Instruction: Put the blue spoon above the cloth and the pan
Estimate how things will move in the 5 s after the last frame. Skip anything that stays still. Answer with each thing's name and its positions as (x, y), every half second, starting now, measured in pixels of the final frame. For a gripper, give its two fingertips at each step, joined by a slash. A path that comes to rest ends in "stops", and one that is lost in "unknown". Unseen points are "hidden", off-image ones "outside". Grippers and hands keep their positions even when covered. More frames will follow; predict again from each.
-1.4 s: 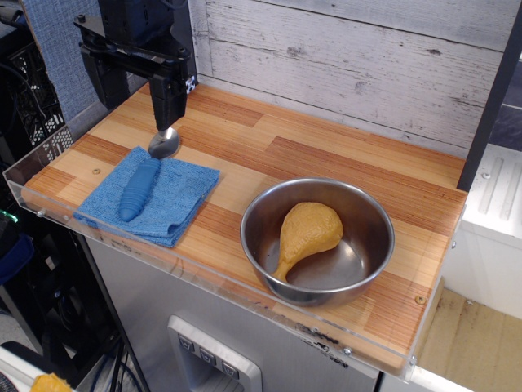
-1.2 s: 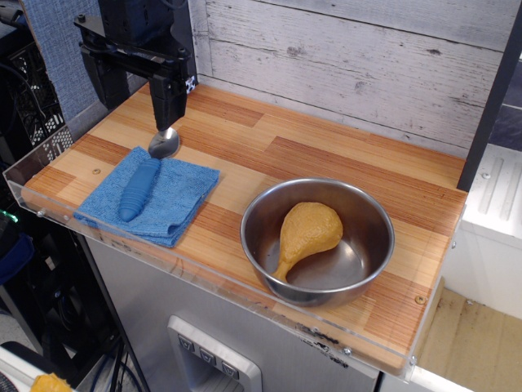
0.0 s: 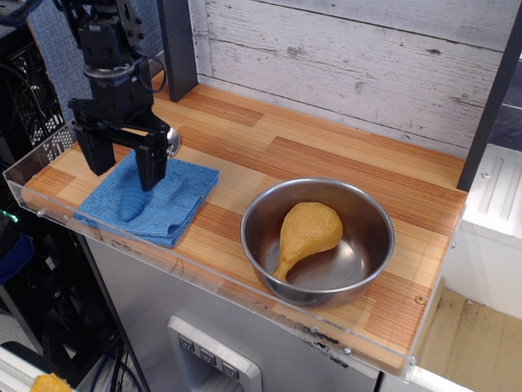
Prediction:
blue-handled spoon: (147, 175) (147, 175) (147, 175) (147, 175) (147, 175) (149, 175) (148, 174) (141, 139) (190, 133) (229, 141) (268, 149)
black robot gripper: (103, 171)/(149, 188) (107, 176)/(153, 193) (112, 186)/(157, 204) (113, 189)/(155, 206) (114, 191)/(154, 207) (120, 193)/(147, 205) (118, 192)/(144, 203) (111, 159)/(137, 169) (158, 152)/(185, 164) (199, 157)/(224, 170) (241, 162)/(263, 177)

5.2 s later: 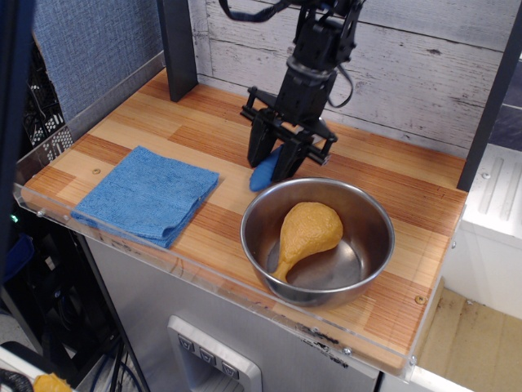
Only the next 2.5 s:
black robot gripper: (257, 164)/(279, 180) (219, 157)/(258, 173) (170, 136)/(220, 152) (118, 100)/(168, 119) (122, 96)/(169, 119) (122, 96)/(169, 119)

